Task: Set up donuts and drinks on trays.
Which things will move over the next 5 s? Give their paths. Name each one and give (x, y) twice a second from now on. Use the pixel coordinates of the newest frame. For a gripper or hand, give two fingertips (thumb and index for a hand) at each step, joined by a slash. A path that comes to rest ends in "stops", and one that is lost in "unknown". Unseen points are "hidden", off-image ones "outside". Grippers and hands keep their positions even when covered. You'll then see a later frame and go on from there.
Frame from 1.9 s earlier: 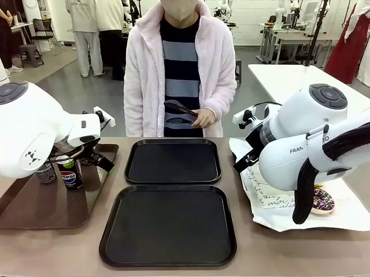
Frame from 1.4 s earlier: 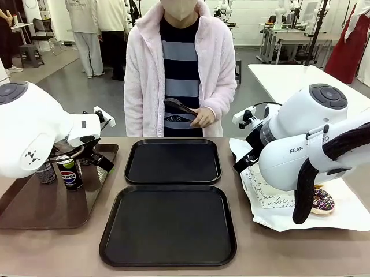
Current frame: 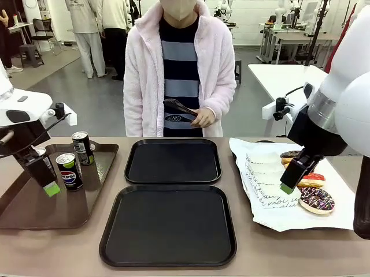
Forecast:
chocolate-glazed donut: (294, 158) (294, 158) (294, 158) (294, 158) (294, 158) (294, 158) (294, 158) (294, 158) (293, 153) (286, 141) (271, 121)
white paper box with script: (264, 162) (264, 162) (264, 162) (264, 162) (264, 162) (264, 162) (264, 162) (264, 162) (264, 162) (261, 158) (253, 150)
metal tongs: (184, 113) (184, 113) (184, 113) (184, 113) (185, 113) (187, 115) (229, 120) (285, 132) (304, 137) (291, 132) (270, 121)
hand on the left: outside outside outside outside outside outside outside outside outside (154, 125)/(153, 130) (197, 133)/(198, 142)
hand on the right: (190, 110)/(190, 125) (190, 110)/(190, 125) (190, 110)/(190, 124) (190, 110)/(190, 124) (191, 110)/(191, 125) (193, 113)/(194, 126) (235, 115)/(240, 125) (285, 123)/(298, 131) (301, 128)/(314, 133) (287, 125)/(298, 130) (263, 119)/(272, 125)
robot's left gripper: (55, 193)/(41, 175) (55, 191)/(41, 174) (45, 144)/(39, 152) (0, 131)/(11, 151) outside outside stops
robot's right gripper: (308, 170)/(286, 190) (310, 170)/(287, 188) (361, 154)/(343, 143) outside outside outside stops

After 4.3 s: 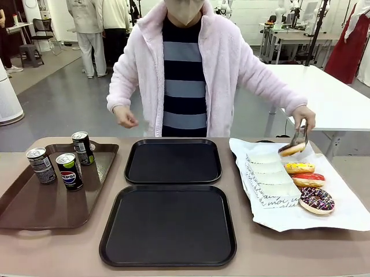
chocolate-glazed donut: (292, 149) (277, 129) (261, 110) (225, 104) (182, 114) (173, 124) (188, 144) (200, 158) (202, 162) stops
white paper box with script: (264, 162) (256, 153) (248, 145) (178, 135) (174, 133) (175, 134) (190, 151) (201, 165) stops
metal tongs: (299, 137) (278, 126) (257, 115) (232, 109) (203, 111) (207, 107) (225, 105) (227, 108) (214, 111) (203, 111) (205, 113)
hand on the left: (137, 122)/(135, 125) (180, 130)/(180, 137) (223, 138)/(225, 149) (169, 128)/(166, 135) (161, 122)/(162, 130) (161, 123)/(163, 133) (176, 142)/(180, 152) (170, 142)/(173, 150) (149, 127)/(151, 133) (141, 123)/(143, 129) (141, 123)/(143, 129)
hand on the right: (297, 128)/(308, 132) (273, 121)/(282, 127) (248, 115)/(256, 122) (234, 107)/(236, 119) (213, 108)/(212, 116) (215, 107)/(216, 118) (222, 107)/(226, 118) (220, 110)/(225, 119) (210, 112)/(214, 122) (203, 112)/(206, 123) (205, 113)/(210, 125)
robot's left gripper: outside outside outside (29, 128)/(7, 143) (63, 140)/(31, 142) (65, 144)/(33, 145) (64, 144)/(33, 144) (70, 158)/(39, 158) (73, 161)/(43, 162) (79, 163)/(50, 164) (84, 164)/(55, 165)

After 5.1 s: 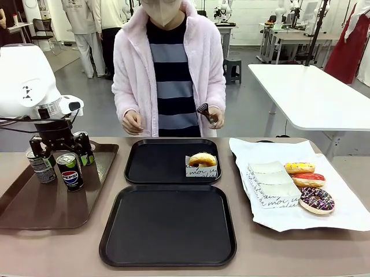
black Pepsi can: (70, 173) (70, 173) (71, 167) (64, 149) (62, 145) (97, 148) (120, 153) (99, 168) (46, 185) (37, 185) (67, 180)
yellow-glazed donut: (299, 169) (299, 169) (299, 169) (298, 168) (296, 137) (278, 113) (268, 106) (248, 102) (200, 103) (171, 112) (172, 127)
white paper box with script: (268, 172) (268, 172) (268, 172) (268, 172) (268, 172) (267, 172) (250, 149) (205, 131) (161, 128) (166, 126) (171, 138)
metal tongs: (207, 114) (266, 125) (304, 143) (306, 149) (291, 132) (271, 116) (262, 111) (249, 108) (217, 106) (197, 109) (208, 109)
hand on the left: (141, 123)/(143, 129) (147, 124)/(149, 130) (145, 124)/(147, 130) (144, 124)/(146, 130) (169, 119)/(168, 126) (233, 149)/(239, 155) (233, 137)/(238, 146) (192, 120)/(193, 130) (150, 117)/(150, 124) (154, 115)/(155, 125) (157, 126)/(159, 137)
hand on the right: (206, 114)/(212, 126) (260, 121)/(275, 128) (298, 134)/(314, 140) (301, 140)/(315, 144) (285, 128)/(296, 128) (263, 115)/(271, 120) (255, 111)/(261, 119) (247, 107)/(250, 117) (225, 104)/(224, 115) (207, 105)/(205, 113) (210, 109)/(210, 119)
robot's left gripper: (84, 164)/(55, 166) (74, 170)/(68, 170) (75, 167)/(70, 167) (75, 141)/(54, 141) (71, 141)/(51, 142) (110, 144)/(92, 143) (133, 149)/(117, 145) (127, 162)/(111, 158) (41, 187)/(28, 176) (45, 184)/(31, 174) (66, 179)/(52, 170)

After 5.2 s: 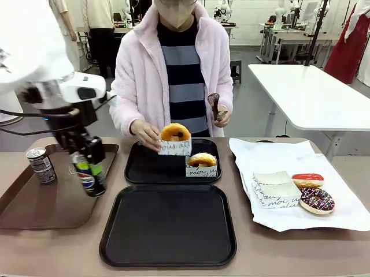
black Pepsi can: (88, 174) (79, 182) (38, 186) (86, 161) (129, 148) (128, 154) (132, 158) (137, 160) stops
yellow-glazed donut: (175, 135) (199, 197) (204, 225) (205, 231) stops
red-glazed donut: (308, 181) (308, 181) (308, 181) (308, 181) (308, 181) (308, 181) (308, 181) (308, 181) (303, 178) (285, 151) (263, 116)
white paper box with script: (175, 145) (197, 208) (201, 232) (202, 237) stops
metal tongs: (217, 108) (224, 107) (223, 110) (208, 114) (203, 114) (204, 114) (236, 120) (312, 148) (308, 155) (286, 141) (258, 118)
hand on the left: (160, 134)/(161, 145) (180, 181)/(179, 196) (174, 167)/(174, 177) (148, 127)/(150, 133) (136, 114)/(138, 120) (139, 116)/(141, 121) (146, 117)/(148, 121) (156, 114)/(157, 118) (153, 112)/(155, 116) (169, 113)/(169, 117) (203, 124)/(202, 131)
hand on the right: (214, 111)/(216, 123) (218, 109)/(222, 120) (217, 111)/(222, 122) (206, 116)/(208, 127) (201, 117)/(203, 127) (203, 116)/(206, 127) (235, 117)/(242, 129) (301, 138)/(316, 144) (301, 146)/(316, 150) (280, 136)/(292, 140) (250, 117)/(257, 124)
robot's left gripper: (94, 173)/(80, 166) (70, 184)/(58, 176) (21, 188)/(12, 176) (92, 158)/(77, 153) (138, 148)/(124, 144) (136, 154)/(122, 150) (141, 158)/(127, 154) (147, 160)/(133, 156) (152, 153)/(128, 148) (147, 148)/(120, 143) (119, 156)/(90, 150)

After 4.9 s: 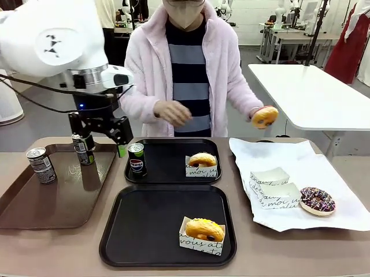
red-glazed donut: (264, 117) (258, 109) (254, 107) (225, 111) (195, 115) (171, 119) (173, 123) (183, 132) (194, 140) (198, 143) (198, 143)
white paper box with script: (269, 179) (269, 179) (259, 151) (228, 142) (197, 134) (173, 128) (175, 130) (184, 138) (193, 146) (197, 149) (197, 149)
metal tongs: (259, 118) (252, 116) (250, 114) (232, 114) (213, 113) (202, 112) (221, 107) (220, 109) (219, 110) (212, 111) (212, 112)
hand on the left: (190, 114)/(188, 120) (253, 163)/(258, 173) (246, 144)/(247, 159) (215, 134)/(217, 146) (184, 124)/(186, 134) (159, 117)/(162, 125) (161, 121)/(164, 129) (158, 120)/(160, 128) (156, 120)/(156, 126) (141, 115)/(142, 121) (138, 114)/(139, 120)
hand on the right: (251, 117)/(259, 124) (243, 114)/(251, 123) (242, 114)/(249, 123) (229, 112)/(233, 120) (216, 109)/(218, 117) (209, 107)/(208, 116) (222, 110)/(224, 122) (221, 110)/(224, 122) (220, 111)/(224, 122) (214, 112)/(218, 123) (214, 112)/(218, 123)
robot's left gripper: (123, 156)/(94, 150) (123, 158)/(95, 151) (54, 140)/(22, 139) (33, 135)/(1, 139) outside outside outside outside outside outside (18, 132)/outside

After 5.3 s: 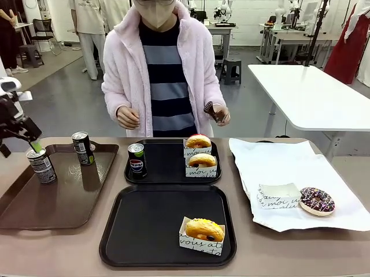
black soda can with white print: (41, 166) (41, 166) (42, 166) (44, 166) (42, 166) (25, 163) (30, 170) (35, 176) (68, 182) (108, 188) (123, 192)
dark donut with sprinkles: (317, 201) (317, 201) (317, 201) (317, 203) (292, 155) (274, 136) (250, 120) (225, 103) (199, 105) (183, 117) (186, 123)
white paper box with script: (279, 196) (279, 196) (279, 196) (279, 197) (274, 192) (274, 192) (235, 164) (196, 135) (181, 125) (183, 130) (187, 136)
metal tongs: (214, 113) (262, 139) (310, 165) (314, 175) (284, 141) (267, 127) (251, 116) (235, 105) (221, 103) (215, 105) (220, 104)
hand on the left: (139, 115)/(139, 121) (143, 114)/(144, 120) (147, 112)/(148, 118) (150, 110)/(151, 117) (179, 119)/(182, 125) (243, 166)/(253, 174) (212, 145)/(220, 154) (181, 123)/(186, 133) (168, 116)/(172, 126) (170, 121)/(174, 130) (173, 126)/(177, 136)
hand on the right: (215, 112)/(219, 123) (260, 134)/(266, 140) (304, 156)/(312, 157) (307, 165)/(315, 165) (279, 135)/(288, 136) (260, 125)/(267, 125) (249, 116)/(254, 120) (239, 106)/(241, 116) (227, 103)/(230, 113) (225, 105)/(227, 112) (234, 106)/(232, 114)
robot's left gripper: (38, 151)/(9, 156) (44, 157)/(17, 157) (52, 158)/(26, 159) (54, 159)/(34, 159) (48, 160)/(42, 161) (35, 151)/(16, 155) (24, 148)/(5, 153) (29, 153)/(10, 157) (80, 179)/(60, 175) (121, 183)/(103, 178) (136, 187)/(120, 182)

